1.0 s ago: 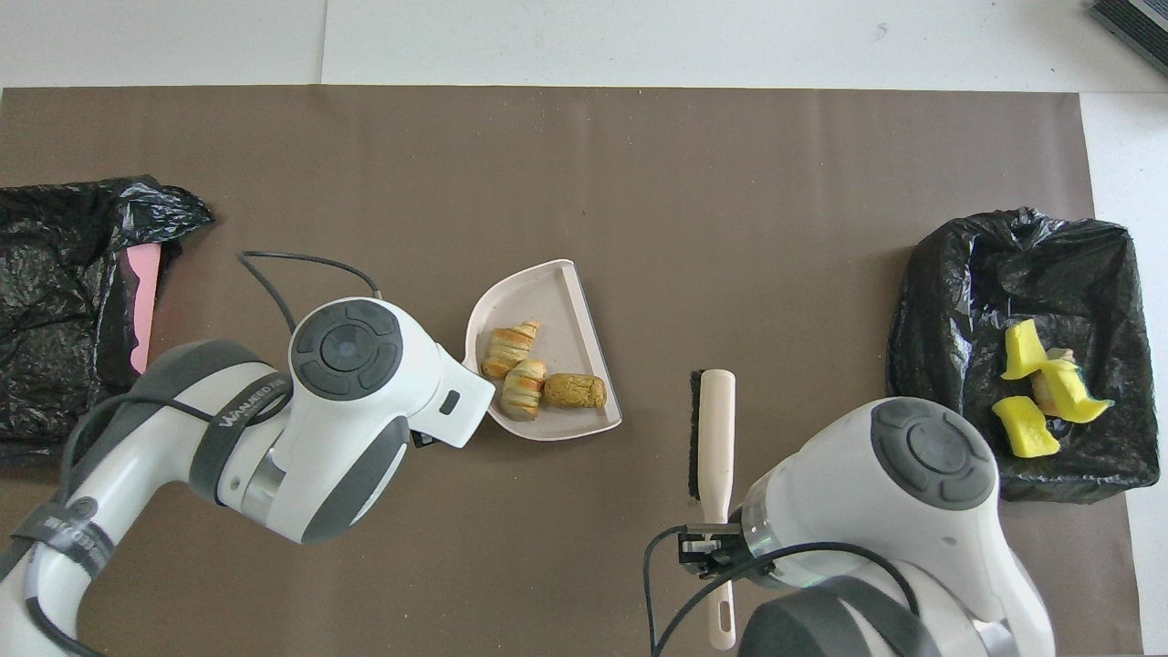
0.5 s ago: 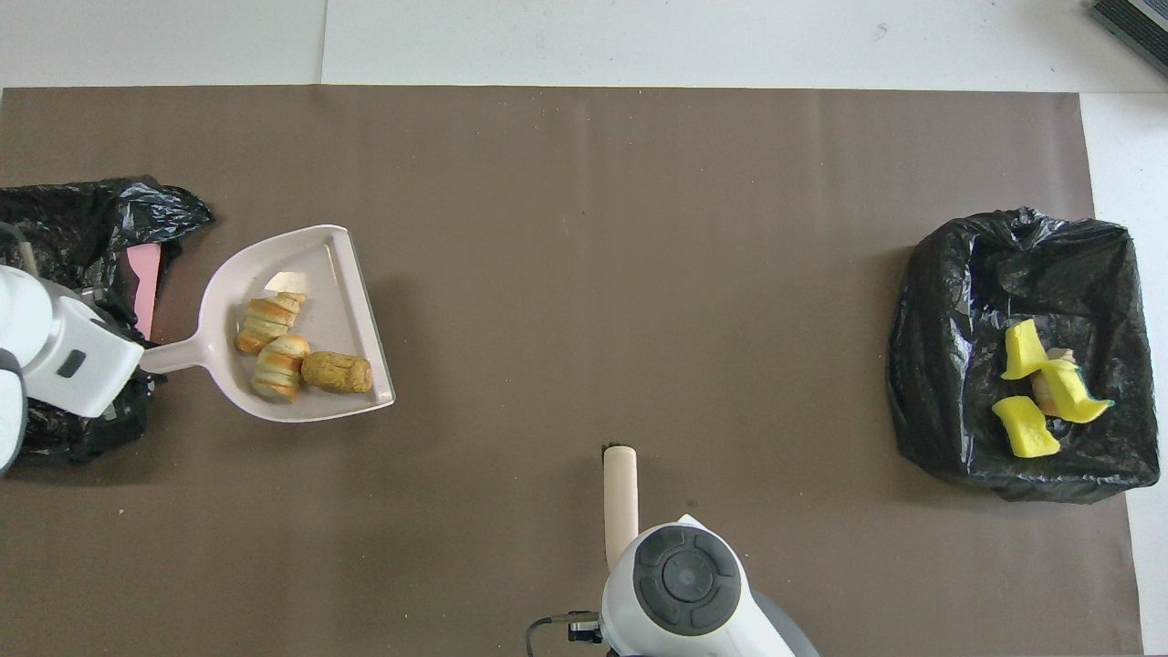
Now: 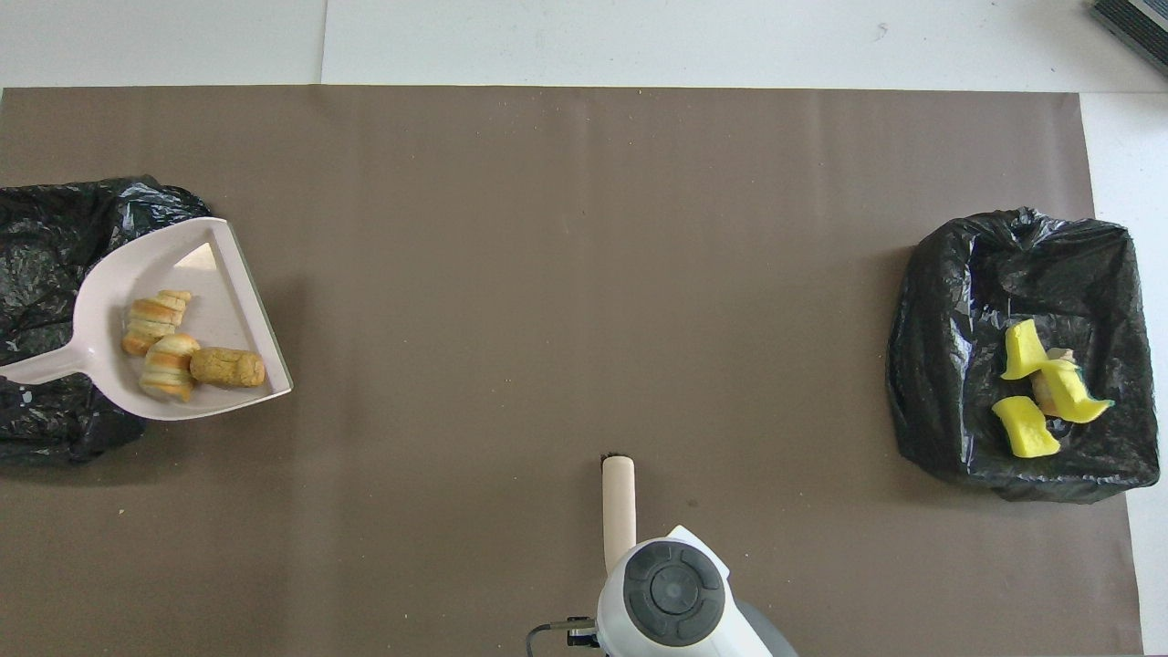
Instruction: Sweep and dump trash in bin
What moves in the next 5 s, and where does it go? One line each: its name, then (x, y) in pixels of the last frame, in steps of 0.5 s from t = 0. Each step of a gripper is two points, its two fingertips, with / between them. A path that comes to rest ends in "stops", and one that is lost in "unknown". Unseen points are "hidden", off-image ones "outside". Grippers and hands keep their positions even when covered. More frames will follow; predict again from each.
beige dustpan: (168, 323) (113, 319) hidden hidden (5, 392) (86, 319) (253, 282) (390, 270) (501, 263) (557, 252) (567, 247)
striped croissant: (155, 321) (99, 323) hidden (2, 350) hidden hidden hidden (2, 358) stops
striped croissant: (170, 365) (119, 365) hidden (17, 407) (20, 410) (20, 411) hidden (20, 411) stops
golden brown pastry roll: (226, 367) (103, 376) (14, 378) (35, 350) (36, 346) (36, 345) hidden (36, 345) stops
robot's left gripper: outside outside outside outside outside outside (181, 370)/(155, 357) (408, 356)/(383, 352) (522, 351)/(497, 350) (569, 333)/(544, 333) (573, 330)/(548, 330)
robot's right gripper: (617, 634)/(597, 634) (611, 635)/(591, 635) (623, 635)/(604, 636) (627, 616)/(580, 617) (648, 551)/(569, 545) (702, 493)/(616, 483) (848, 419)/(755, 410) (945, 383)/(850, 379) (977, 378)/(881, 374) (1056, 359)/(959, 361) (1135, 327)/(1032, 331)

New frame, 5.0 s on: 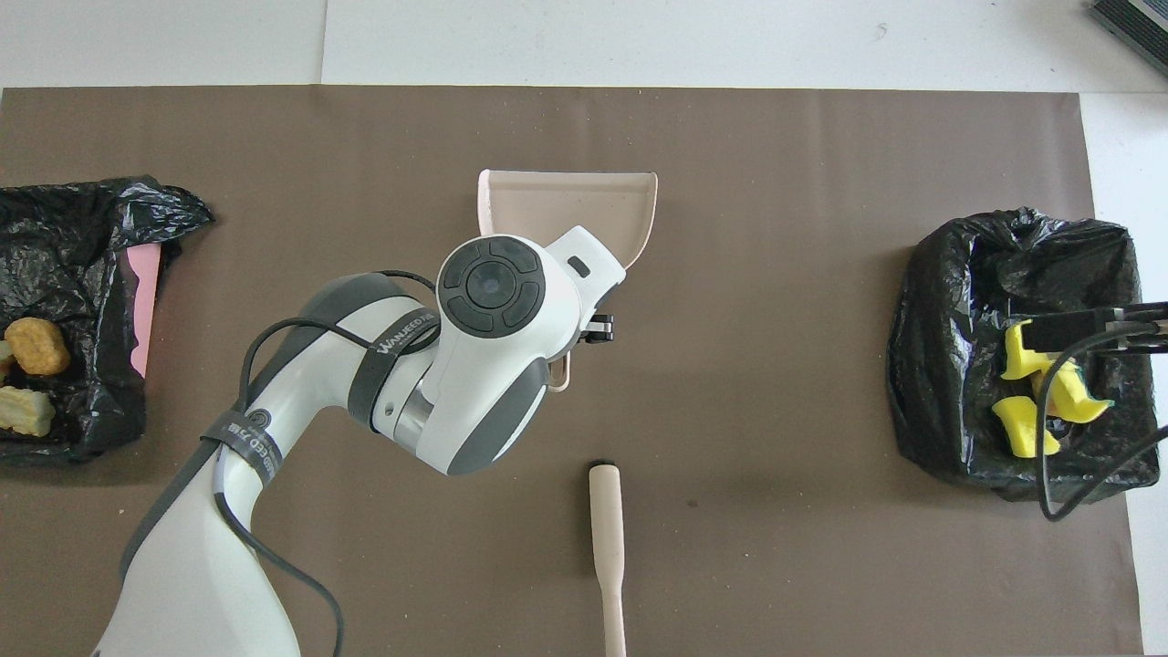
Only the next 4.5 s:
beige dustpan: (566, 246) (596, 277) stops
robot's left gripper: (573, 330)/(548, 330) (600, 353)/(576, 352) (606, 350)/(573, 348) (615, 350)/(546, 346) (490, 319)/(411, 313) (284, 314)/(186, 303) (87, 332)/outside (66, 315)/outside (57, 330)/outside (56, 350)/outside
robot's right gripper: (1134, 329)/(1030, 333) (1141, 307)/(1036, 311) (1147, 324)/(1042, 327) outside/(1063, 365) outside/(1067, 366) (1166, 362)/(1058, 368) stops

